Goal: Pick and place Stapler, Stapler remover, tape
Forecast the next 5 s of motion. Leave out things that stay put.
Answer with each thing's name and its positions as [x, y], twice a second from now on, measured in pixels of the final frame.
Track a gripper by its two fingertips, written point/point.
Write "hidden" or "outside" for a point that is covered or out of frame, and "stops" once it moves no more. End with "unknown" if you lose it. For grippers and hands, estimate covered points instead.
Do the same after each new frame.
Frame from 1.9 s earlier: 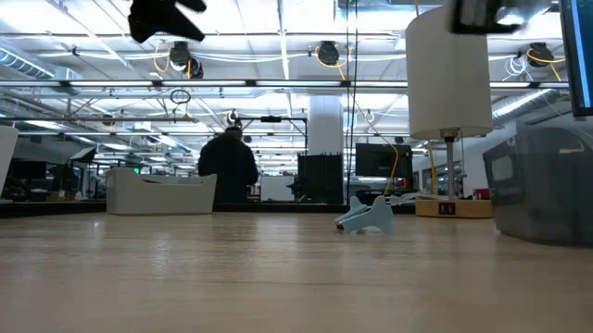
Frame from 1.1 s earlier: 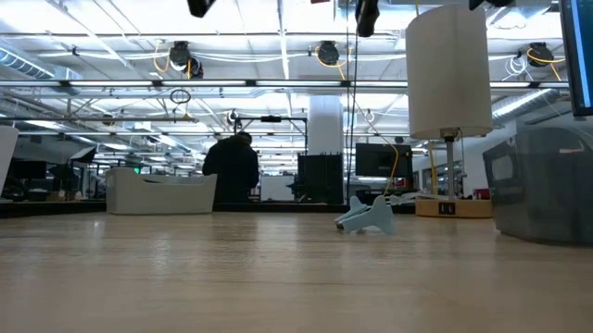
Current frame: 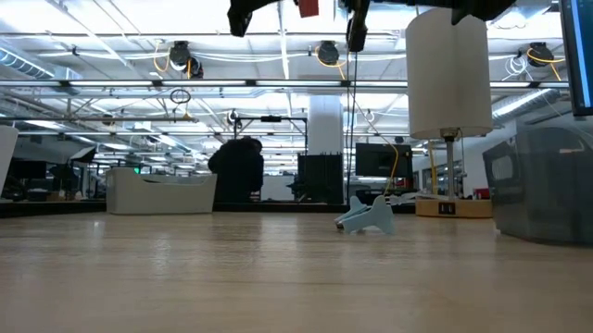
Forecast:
red tape dispenser: [308, 2] [292, 4] [263, 20] [155, 70] hidden hidden hidden hidden hidden hidden hidden
robot's left gripper: outside outside [283, 4]/outside [110, 63]/[110, 56] outside outside outside outside outside [1, 51]/[5, 22] [172, 33]/[172, 13]
robot's right gripper: outside outside outside outside outside/[297, 13] outside/[295, 13] outside/[293, 18] outside/[293, 18] outside/[293, 18] outside outside

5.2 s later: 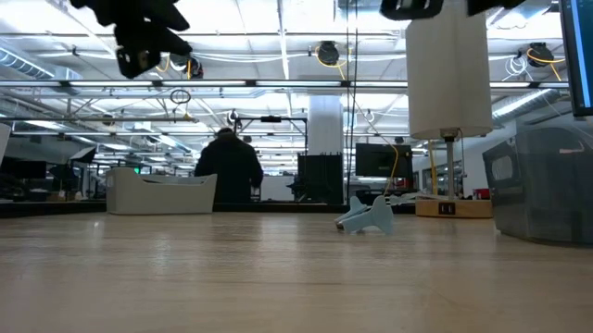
robot's left gripper: [189, 47]/[188, 29] [223, 62]/[220, 45] [240, 78]/[238, 62] [245, 86]/[243, 70] stops

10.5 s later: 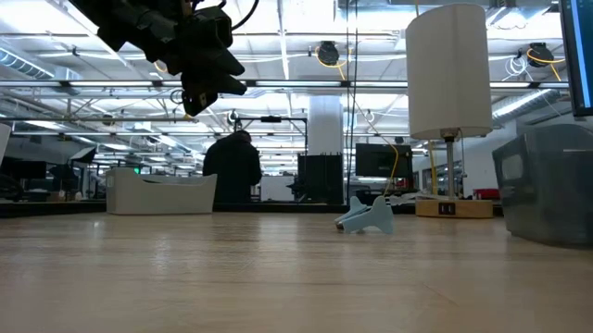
purple stapler: hidden hidden hidden hidden hidden hidden hidden hidden [562, 97] [569, 149] [577, 201]
translucent grey bin: [554, 186] [550, 186] [545, 186] stops
robot's left gripper: [244, 89]/[244, 74] [244, 89]/[244, 74] [244, 89]/[244, 74] [245, 89]/[244, 74] [245, 87]/[245, 72] [250, 69]/[248, 52] [237, 45]/[231, 24] [215, 61]/[207, 40] [234, 78]/[229, 63] [247, 84]/[246, 71] [253, 76]/[251, 64]
robot's right gripper: outside outside outside outside outside outside [345, 8]/[348, 15] [439, 75]/[442, 79] [574, 106]/[577, 106] outside outside

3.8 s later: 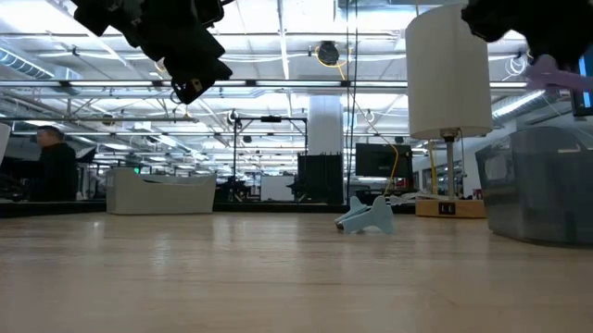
light blue staple remover: [367, 216] [367, 216] [367, 216] [367, 216] [367, 216] [367, 216] [367, 216] [364, 216] [371, 192] [384, 156] hidden
purple stapler: [559, 76] [566, 128] [574, 180] [578, 211] stops
robot's left gripper: [228, 73]/[222, 56] [243, 85]/[241, 71] [249, 82]/[248, 70] [265, 62]/[263, 50] [315, 102]/[314, 92] [354, 142]/[358, 133] [349, 194]/[364, 178] [348, 211]/[359, 204] [354, 206]/[355, 206] [381, 90]/[381, 90] outside
robot's right gripper: [547, 86]/[550, 88] outside outside [578, 167]/[586, 171] [458, 64]/[461, 70] [454, 30]/[455, 36] [465, 11]/[465, 17] [467, 12]/[466, 18] [466, 11]/[466, 17] [483, 1]/[480, 9] outside

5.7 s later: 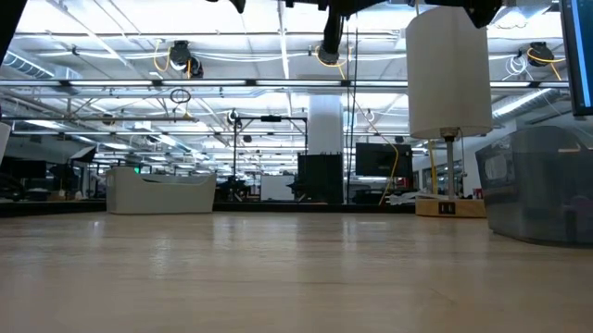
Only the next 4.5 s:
robot's left gripper: outside outside outside [396, 16]/outside [356, 83]/[370, 61] [346, 93]/[361, 77] [347, 92]/[362, 75] [347, 92]/[362, 75] [315, 49]/[326, 30] [271, 35]/[280, 15]
robot's right gripper: outside/[425, 2] outside outside [433, 11]/[433, 11] outside outside outside outside outside [557, 47]/[547, 61]

